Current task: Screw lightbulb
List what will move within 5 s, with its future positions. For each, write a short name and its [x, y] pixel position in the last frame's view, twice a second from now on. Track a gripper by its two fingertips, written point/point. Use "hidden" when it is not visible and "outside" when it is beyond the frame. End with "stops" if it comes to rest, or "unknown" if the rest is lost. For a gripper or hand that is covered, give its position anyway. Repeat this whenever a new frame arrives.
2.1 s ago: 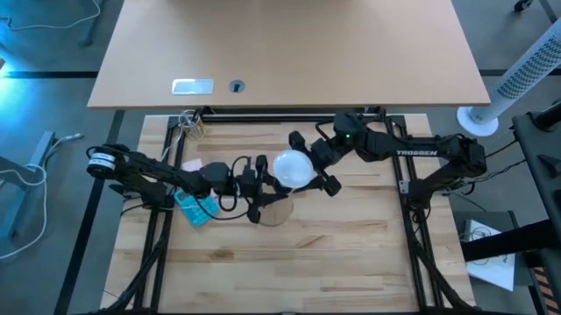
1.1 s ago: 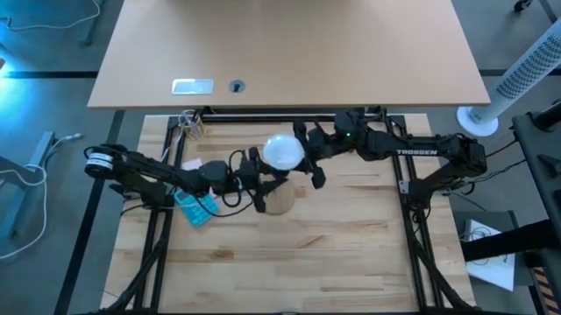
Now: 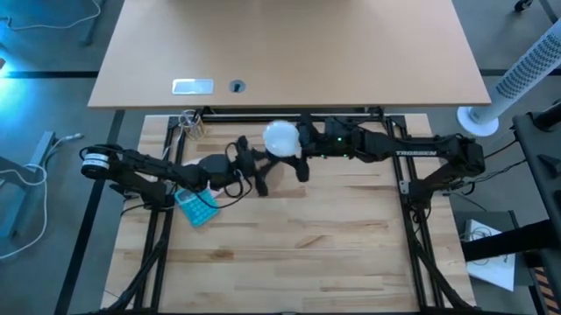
white light bulb: [281, 140] [295, 169] [300, 179] [295, 164] [288, 135] [295, 118] [296, 135] [286, 139] [284, 147] [289, 152] [295, 153]
lamp socket on round wooden base: [272, 169] [276, 200] [277, 207] [279, 198] [273, 170] [270, 158] [273, 171] [268, 175] [266, 183] [270, 190] [274, 193]
robot's left gripper: [278, 153]/[280, 159] [291, 188]/[291, 192] [292, 196]/[291, 201] [293, 183]/[293, 187] [284, 151]/[286, 155] [281, 141]/[284, 145] [288, 155]/[289, 159] [282, 161]/[283, 165] [277, 164]/[279, 168] [284, 176]/[285, 180] [289, 178]/[289, 182]
robot's right gripper: [273, 156]/[276, 137] [289, 188]/[277, 167] [294, 194]/[282, 178] [285, 182]/[281, 174] [273, 149]/[274, 140] [277, 133]/[283, 123] [286, 152]/[289, 131] [309, 163]/[308, 141] [297, 175]/[298, 156] [285, 182]/[286, 163] [284, 169]/[286, 152]

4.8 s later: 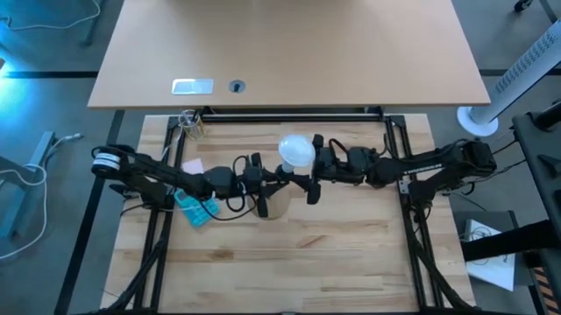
white light bulb: [295, 153] [294, 153] [294, 154] [286, 136] [290, 125] [290, 121] [287, 117] [284, 118] [287, 129] [290, 139] [291, 128]
lamp socket on round wooden base: [274, 193] [274, 192] [273, 192] [271, 174] [268, 158] [267, 153] [265, 150] [265, 152] [268, 164] [271, 175] [270, 167]
robot's left gripper: [289, 178]/[290, 182] [288, 177]/[289, 181] [288, 177]/[288, 181] [281, 159]/[283, 163] [275, 136]/[278, 139] [274, 134]/[276, 137] [273, 130]/[276, 134] [277, 138]/[279, 142] [276, 180]/[275, 184] [285, 188]/[284, 192] [280, 148]/[282, 152]
robot's right gripper: [283, 173]/[285, 155] [284, 165]/[286, 146] [283, 167]/[285, 148] [281, 157]/[288, 139] [276, 135]/[288, 124] [269, 124]/[280, 117] [272, 121]/[281, 116] [272, 126]/[278, 121] [268, 171]/[267, 162] [278, 186]/[273, 171] [275, 141]/[286, 123]

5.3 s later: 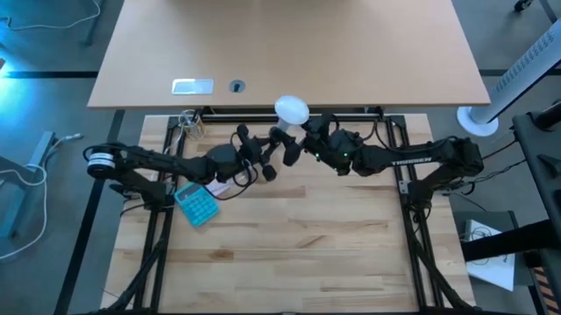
white light bulb: [290, 113] [292, 114] [295, 128] [298, 150] [299, 146] [299, 115] [299, 104] [298, 103] [299, 104] [298, 106] [295, 116]
lamp socket on round wooden base: [267, 154] [268, 153] [272, 164] [279, 183] [282, 183] [278, 161] [274, 153] [274, 151] [274, 151] [275, 153] [279, 162]
robot's left gripper: [279, 138]/[281, 141] [282, 136]/[284, 139] [289, 154]/[290, 158] [293, 192]/[291, 196] [297, 167]/[296, 171] [292, 142]/[293, 146] [288, 131]/[290, 134] [288, 131]/[290, 135] [288, 132]/[290, 135] [288, 132]/[290, 135] [292, 143]/[293, 147]
robot's right gripper: [277, 128]/[291, 116] [281, 120]/[289, 115] [278, 138]/[281, 131] [290, 187]/[285, 177] [288, 170]/[286, 151] [283, 134]/[294, 116] [290, 115]/[305, 103] [282, 118]/[297, 107] [282, 115]/[295, 105] [284, 113]/[290, 108] [281, 128]/[285, 121]

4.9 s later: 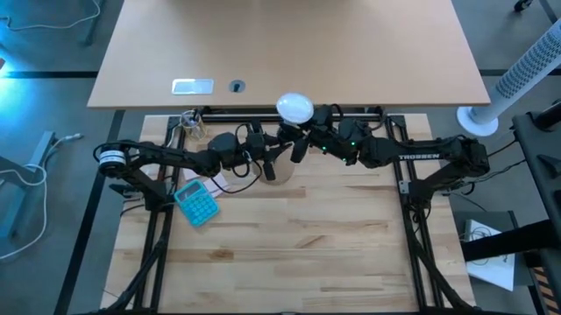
white light bulb: [294, 110] [300, 140] [307, 170] [308, 153] [308, 124] [306, 112] [304, 111] [303, 111] [304, 116] [306, 123] [309, 135]
lamp socket on round wooden base: [278, 157] [283, 180] [287, 203] [288, 192] [288, 172] [284, 159] [283, 158] [283, 157] [284, 162] [286, 167] [289, 178]
robot's left gripper: [291, 139]/[292, 143] [294, 170]/[293, 174] [303, 197]/[301, 201] [308, 173]/[308, 177] [301, 149]/[303, 153] [297, 139]/[299, 143] [296, 139]/[298, 142] [295, 138]/[297, 141] [294, 137]/[297, 140] [295, 138]/[297, 142] [303, 158]/[304, 162]
robot's right gripper: [281, 123]/[286, 117] [285, 164]/[283, 154] [301, 194]/[294, 185] [295, 174]/[291, 159] [289, 144]/[296, 123] [292, 128]/[302, 112] [288, 126]/[297, 114] [289, 123]/[299, 112] [290, 125]/[298, 115] [290, 126]/[295, 119] [299, 146]/[302, 136]

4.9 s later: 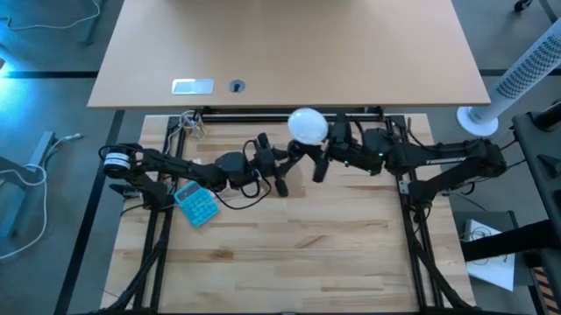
white light bulb: [307, 128] [316, 165] [336, 195] [342, 193] [326, 139] [334, 152] hidden [375, 168] [380, 173] stops
lamp socket on round wooden base: [288, 171] [294, 202] [294, 220] [295, 218] [292, 197] [291, 196] [288, 195] stops
robot's left gripper: [301, 151]/[302, 155] [312, 186]/[311, 191] [316, 219]/[312, 222] [315, 213]/[312, 217] [308, 182]/[308, 186] [307, 180]/[307, 184] [305, 180]/[305, 183] [303, 176]/[304, 180] [300, 179]/[301, 183] [296, 176]/[298, 187] [279, 171]/[283, 188]
robot's right gripper: [296, 139]/[301, 130] [307, 183]/[303, 171] [326, 212]/[318, 202] [332, 208]/[324, 198] [320, 156]/[320, 146] [336, 164]/[338, 157] [351, 173]/[356, 168] [368, 177]/[375, 174] [375, 185]/[382, 183] stops

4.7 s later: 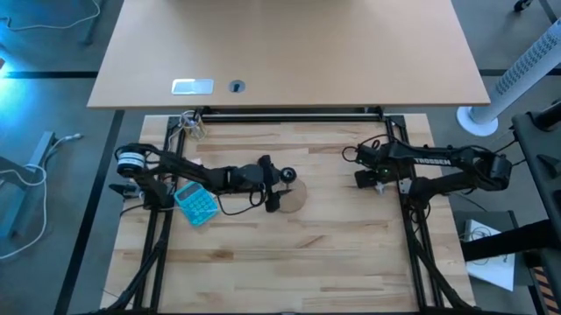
robot's left gripper: [289, 175]/[292, 189] [273, 169]/[277, 186] [268, 161]/[272, 180] [272, 155]/[277, 173] [274, 171]/[275, 191] [246, 180]/[241, 202] [236, 174]/[231, 196] [221, 175]/[217, 194] [217, 177]/[213, 196] [217, 180]/[213, 199] [222, 175]/[222, 193]
robot's right gripper: [374, 184]/[381, 182] [378, 184]/[386, 183] [376, 183]/[391, 181] [373, 178]/[391, 176] [375, 168]/[392, 166] [335, 172]/[342, 163] [327, 177]/[327, 176] [353, 163]/[353, 163] [360, 171]/[360, 170] [359, 188]/[359, 188] [363, 203]/[362, 203]

